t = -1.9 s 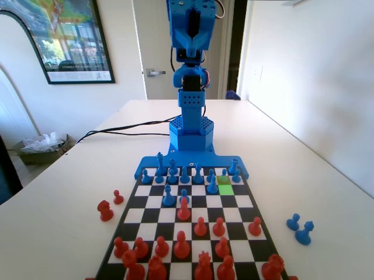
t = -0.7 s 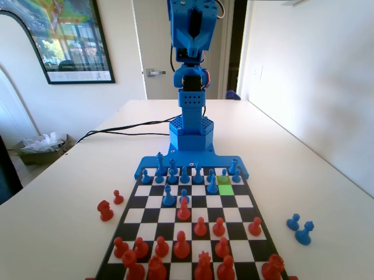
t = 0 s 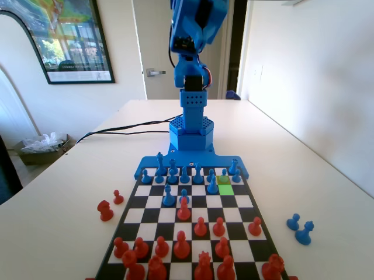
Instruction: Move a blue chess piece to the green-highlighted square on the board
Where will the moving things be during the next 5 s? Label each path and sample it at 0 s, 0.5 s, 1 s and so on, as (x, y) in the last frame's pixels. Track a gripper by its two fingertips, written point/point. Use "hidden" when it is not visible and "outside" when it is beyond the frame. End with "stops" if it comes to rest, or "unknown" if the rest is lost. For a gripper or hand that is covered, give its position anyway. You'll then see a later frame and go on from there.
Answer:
gripper: (203, 68)/(203, 68) (204, 96)/(205, 96) (216, 123)/(216, 123) (222, 137)/(223, 137) (222, 158)/(224, 158) (216, 172)/(220, 172) (221, 172)/(225, 172) (220, 176)/(224, 176) (221, 181)/(226, 181) stops

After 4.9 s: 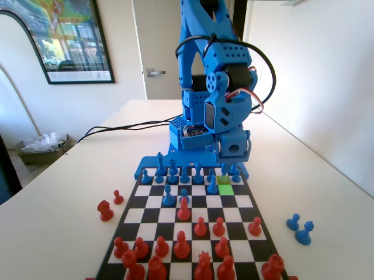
blue chess pawn: (224, 177) (224, 177) (224, 177) (224, 177) (225, 177) (226, 178) (227, 182) (228, 186) (228, 189) (228, 187) (227, 186)
gripper: (219, 180)/(224, 180) (219, 182)/(223, 182) (220, 182)/(222, 182) (221, 183)/(223, 183) (222, 182)/(224, 182) (223, 187)/(225, 187) (222, 190)/(224, 190) (223, 193)/(225, 193) (226, 197)/(228, 197) (225, 196)/(227, 197) (225, 194)/(227, 194)

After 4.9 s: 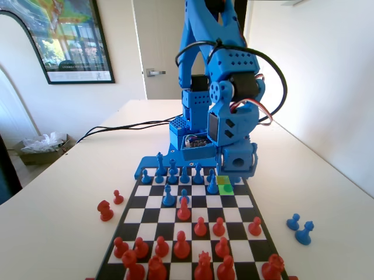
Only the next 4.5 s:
gripper: (225, 194)/(227, 194) (222, 191)/(225, 191) (223, 190)/(230, 191) (228, 181)/(230, 181) (247, 152)/(248, 152) (236, 86)/(236, 86) (210, 62)/(210, 61) (199, 78)/(200, 77) (196, 77)/(196, 76) (193, 77)/(193, 76)

